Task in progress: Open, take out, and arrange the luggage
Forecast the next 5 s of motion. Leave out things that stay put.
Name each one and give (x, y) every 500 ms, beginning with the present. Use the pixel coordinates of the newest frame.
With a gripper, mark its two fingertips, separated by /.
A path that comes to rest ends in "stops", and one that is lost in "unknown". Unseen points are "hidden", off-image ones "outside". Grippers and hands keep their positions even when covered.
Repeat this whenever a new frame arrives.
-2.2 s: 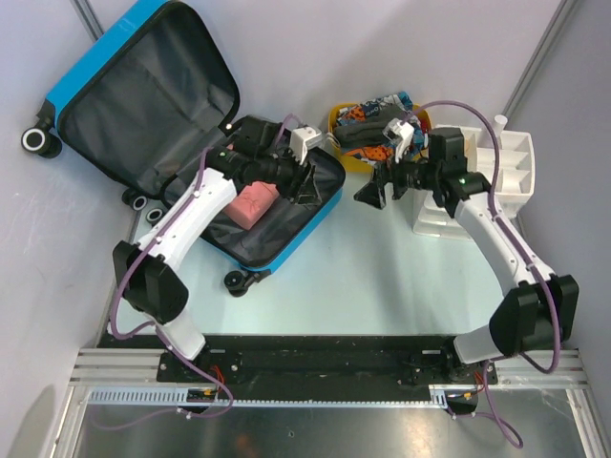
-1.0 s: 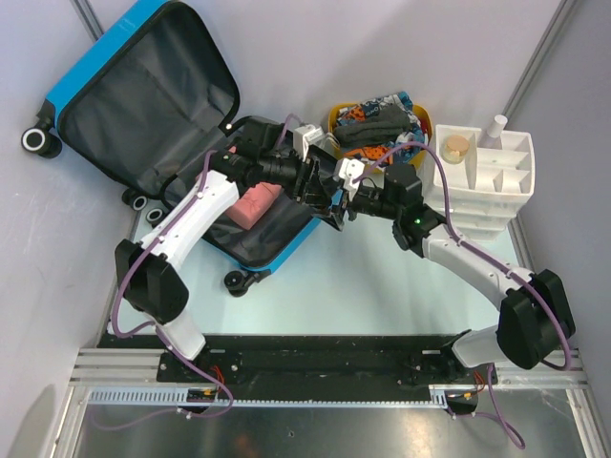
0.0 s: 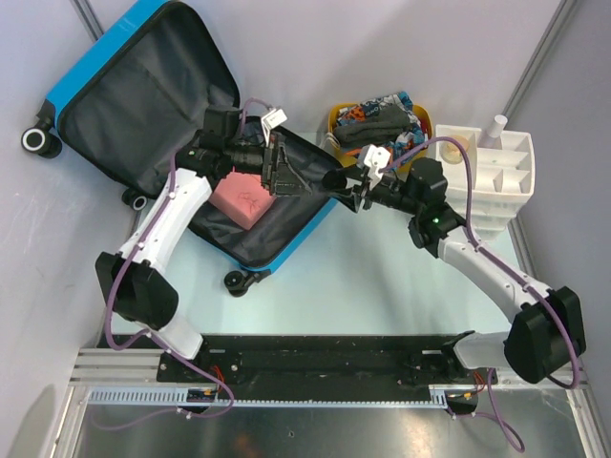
small black jar: (333, 180) (320, 191) (318, 196) (320, 202) (323, 207) (328, 204) (332, 202) (347, 193) (413, 169) (458, 159) (452, 166)
robot's left gripper: (308, 182)/(313, 193) (316, 197)/(312, 205) (318, 202)/(313, 208) (321, 207)/(316, 210) (321, 208)/(319, 209) (326, 202)/(326, 203) (332, 202)/(333, 203) (330, 199)/(336, 203) (312, 183)/(322, 190) (310, 185)/(321, 193) (303, 188)/(316, 196)
robot's right gripper: (327, 190)/(334, 173) (314, 202)/(317, 182) (309, 208)/(312, 186) (309, 211)/(312, 190) (312, 220)/(318, 181) (330, 221)/(340, 183) (324, 216)/(333, 187) (330, 209)/(336, 189) (413, 161)/(428, 145) (448, 170)/(464, 158) (446, 172)/(461, 162)

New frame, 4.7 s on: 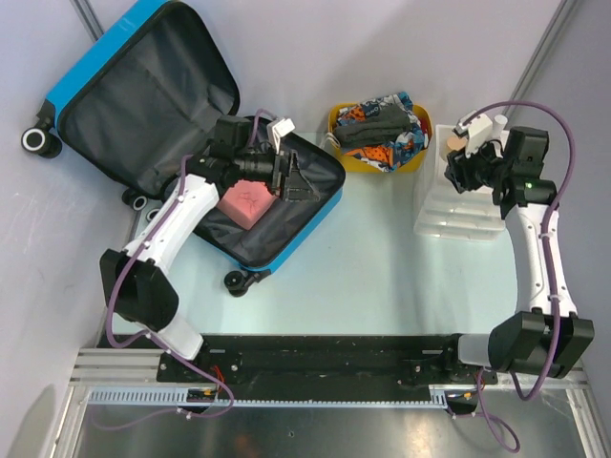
small black jar: (454, 162) (450, 170) (447, 170) (447, 170) hidden hidden hidden hidden hidden (470, 107) (470, 107)
white drawer organizer: (474, 181) (474, 181) (474, 181) (474, 181) (474, 181) (496, 178) (499, 161) (490, 130) (487, 122) stops
robot's left gripper: (307, 188)/(319, 197) (291, 186)/(307, 193) (286, 184)/(303, 190) (285, 183)/(302, 190) (283, 181)/(301, 189) (283, 181)/(301, 188) (283, 182)/(301, 190) (266, 185)/(287, 192) (205, 178)/(231, 177) (215, 196)/(237, 192) (219, 203)/(241, 199)
robot's right gripper: (447, 173)/(463, 162) (445, 172)/(461, 163) (445, 159)/(468, 147) (425, 149)/(445, 142) (432, 155)/(446, 152) (464, 154)/(464, 154) (467, 135)/(468, 135) (459, 101)/(459, 101) (437, 100)/(462, 97) (349, 110)/(370, 96) (275, 179)/(287, 171)

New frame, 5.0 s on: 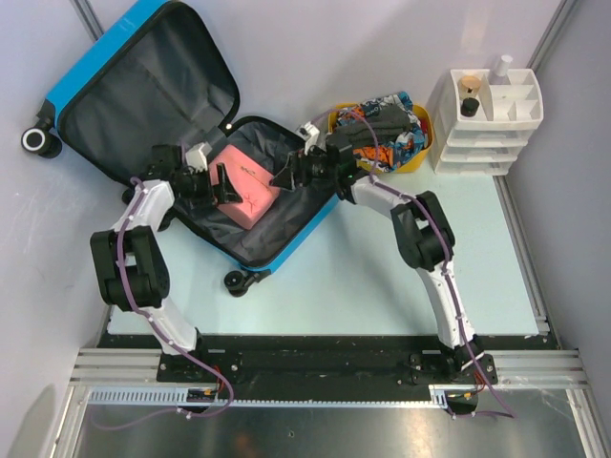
pink cosmetic case: (241, 186) (248, 182) (254, 174) (251, 169) (258, 171) (261, 172) (236, 182) stops
robot's left gripper: (220, 204)/(241, 200) (227, 207)/(248, 205) (237, 197)/(259, 197) (211, 202)/(233, 199) (242, 156)/(248, 158) (239, 172)/(243, 173) (201, 206)/(205, 206) (196, 209)/(211, 208) (198, 158)/(222, 157) (223, 174)/(243, 170) (226, 175)/(245, 171)
robot's right gripper: (271, 182)/(283, 173) (266, 181)/(270, 177) (273, 170)/(277, 167) (256, 181)/(260, 177) (286, 150)/(293, 145) (295, 146)/(303, 142) (286, 154)/(297, 148) (268, 177)/(279, 169) (265, 171)/(277, 165) (247, 181)/(262, 174) (250, 184)/(261, 178)

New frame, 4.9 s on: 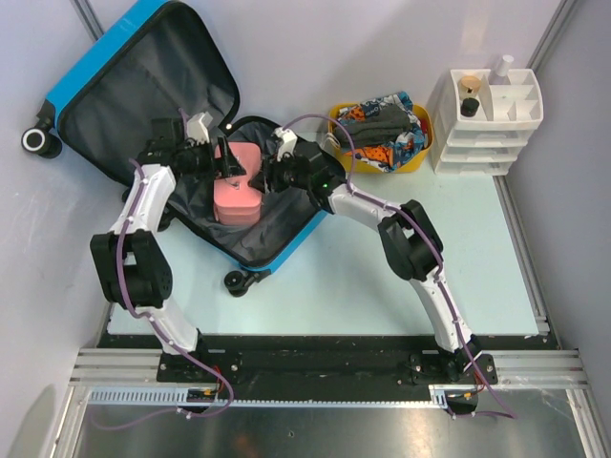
pink cosmetic case: (238, 183) (240, 180) (238, 181) (237, 181) (237, 181) (237, 181) (237, 183) (242, 169) (353, 128) (469, 144) (497, 182)
robot's left gripper: (224, 176)/(245, 172) (232, 170)/(247, 167) (251, 160)/(265, 160) (191, 154)/(214, 148) (182, 160)/(207, 153) (179, 177)/(204, 169) (179, 183)/(205, 175) (180, 183)/(207, 175) (193, 170)/(221, 166) (219, 169)/(246, 171) (239, 165)/(264, 169)
robot's right gripper: (250, 184)/(262, 178) (254, 182)/(264, 177) (251, 182)/(260, 178) (248, 175)/(263, 169) (224, 150)/(248, 146) (233, 167)/(255, 165) (237, 170)/(239, 169) (239, 161)/(240, 161) (344, 82)/(345, 82) (502, 135)/(503, 135) (536, 185)/(537, 185)

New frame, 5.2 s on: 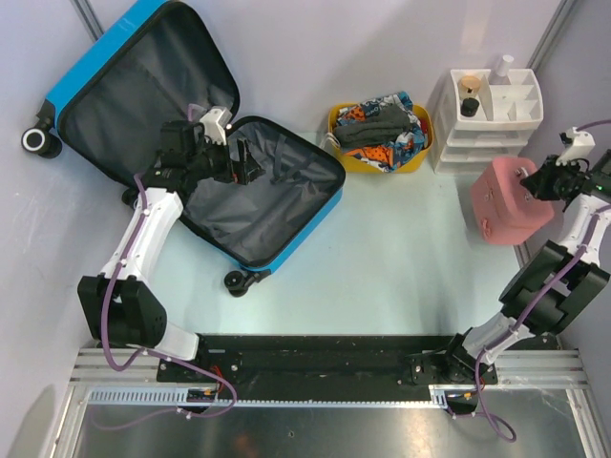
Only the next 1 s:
robot's right gripper: (525, 180)/(525, 180) (517, 176)/(518, 175) (509, 170)/(536, 167)

